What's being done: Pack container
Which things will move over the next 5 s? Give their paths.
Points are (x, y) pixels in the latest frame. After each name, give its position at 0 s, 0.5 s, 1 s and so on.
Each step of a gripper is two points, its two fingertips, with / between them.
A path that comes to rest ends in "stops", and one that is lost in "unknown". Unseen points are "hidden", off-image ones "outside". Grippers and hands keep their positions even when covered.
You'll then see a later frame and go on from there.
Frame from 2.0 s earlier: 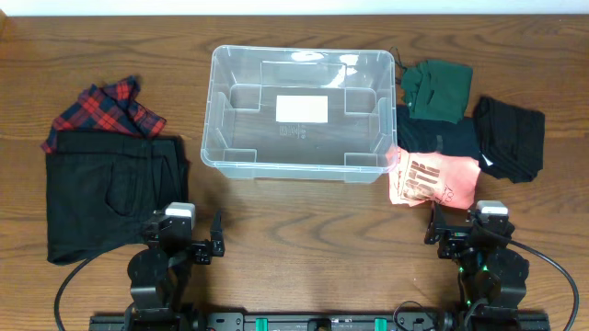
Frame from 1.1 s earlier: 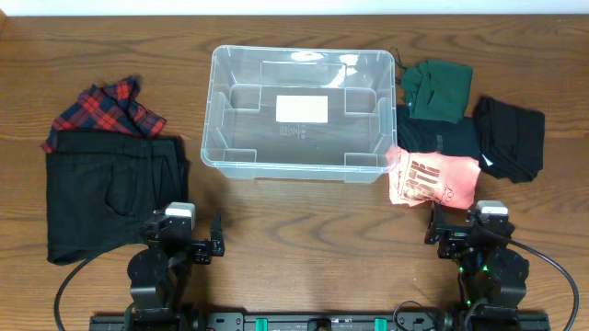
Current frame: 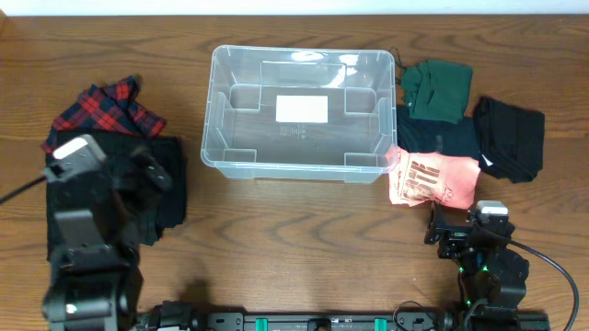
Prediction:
folded black pants: (114, 193) (114, 193) (114, 193) (114, 193) (114, 193) (123, 187) (157, 160) (209, 121) (260, 82) (319, 69) (329, 90)
red and navy plaid shirt: (105, 143) (105, 143) (105, 143) (105, 143) (105, 143) (110, 139) (114, 138) (116, 137) stops
left gripper: (72, 158)/(144, 147) (61, 178)/(106, 174) (51, 198)/(69, 201) (45, 209)/(47, 216) (46, 208)/(48, 215) (64, 208)/(68, 215) (110, 176)/(114, 184) (175, 122)/(179, 132) (239, 69)/(243, 80) (297, 59)/(300, 70) (296, 86)/(298, 96)

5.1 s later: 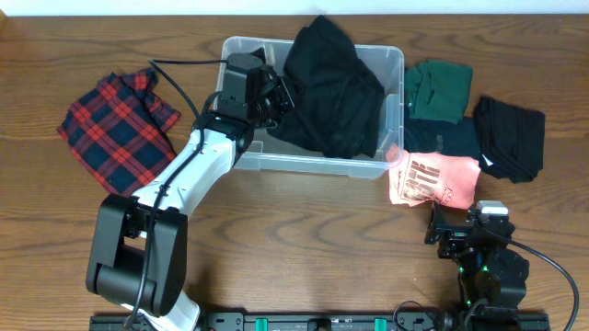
folded black pants: (329, 95) (314, 103) (303, 110) (294, 115) stops
red and navy plaid shirt: (120, 136) (120, 136) (120, 136) (120, 136) (120, 136) (125, 135) (140, 131) (154, 105) (197, 69) (288, 90) (308, 98)
left gripper: (293, 92)/(294, 101) (274, 99)/(278, 116) (216, 77)/(228, 88) (148, 69)/(168, 78) (68, 116)/(92, 131) (91, 139)/(101, 149) (115, 145)/(117, 151) (128, 121)/(131, 128) (172, 79)/(175, 88) (263, 88)/(264, 96) (276, 96)/(277, 104)

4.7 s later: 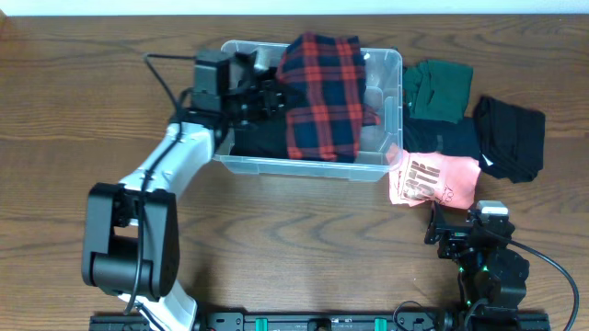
red and navy plaid shirt: (324, 98) (297, 98) (297, 100) (299, 106) stops
left gripper: (299, 92)/(300, 99) (260, 99)/(262, 108) (262, 69)/(262, 92) (286, 78)/(286, 100) (296, 86)/(297, 104) (297, 76)/(299, 95) (302, 68)/(303, 88) (238, 65)/(246, 87) (110, 92)/(136, 119) (82, 120)/(117, 148) (83, 120)/(118, 148)
right gripper: (434, 203)/(493, 205) (434, 203)/(493, 205) (434, 203)/(493, 205) (434, 203)/(493, 205) (434, 203)/(493, 205) (434, 203)/(493, 205) (434, 203)/(493, 205) (434, 203)/(493, 205) (431, 202)/(490, 203) (429, 183)/(483, 177) (446, 143)/(467, 124)

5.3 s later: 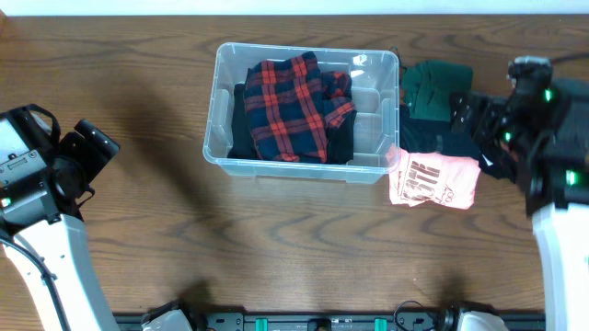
small black garment with white tag: (510, 139) (510, 139) (509, 139) (505, 136) (494, 98) (450, 36) (257, 52) (269, 102) stops
right gripper: (455, 121)/(458, 96) (490, 132)/(496, 111) (537, 154)/(537, 145) (524, 148)/(524, 141) (508, 111)/(508, 103) (468, 52)/(468, 44) (280, 72)/(280, 64) (297, 107)/(297, 99) (320, 95)/(317, 80) (381, 93)/(377, 77) (455, 94)/(452, 79)

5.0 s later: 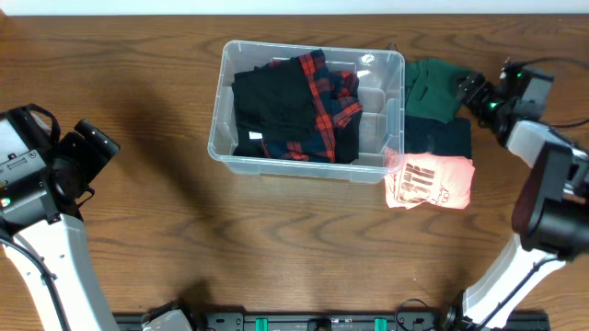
green garment: (435, 89) (438, 90) (445, 91) (419, 55) (345, 106) (354, 107) (323, 110) (351, 128) (325, 74) (288, 92) (310, 125)
right gripper: (460, 94)/(456, 79) (456, 90)/(453, 80) (466, 90)/(464, 83) (444, 40)/(443, 33) (360, 91)/(359, 86) (364, 97)/(363, 91) (324, 102)/(323, 97) (364, 123)/(364, 117) (330, 68)/(329, 63) (303, 80)/(303, 75) (326, 118)/(326, 112)

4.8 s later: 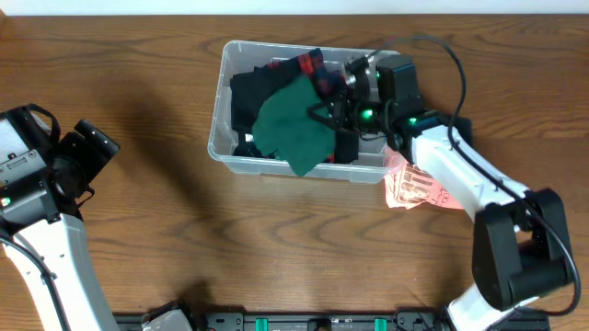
green garment: (294, 125) (333, 125) (344, 127) (355, 129) (362, 130) stops
folded navy garment: (433, 134) (433, 134) (433, 134) (433, 134) (433, 134) (433, 134) (434, 134) (436, 134) (437, 133) (430, 122) (391, 64)
right gripper: (308, 113)/(308, 109) (352, 124)/(352, 118) (360, 120)/(359, 108) (369, 116)/(367, 99) (374, 110)/(372, 91) (375, 101)/(372, 82) (392, 106)/(389, 90) (421, 121)/(418, 108) (449, 135)/(447, 127) (453, 128)/(451, 122) (428, 63)/(426, 57)

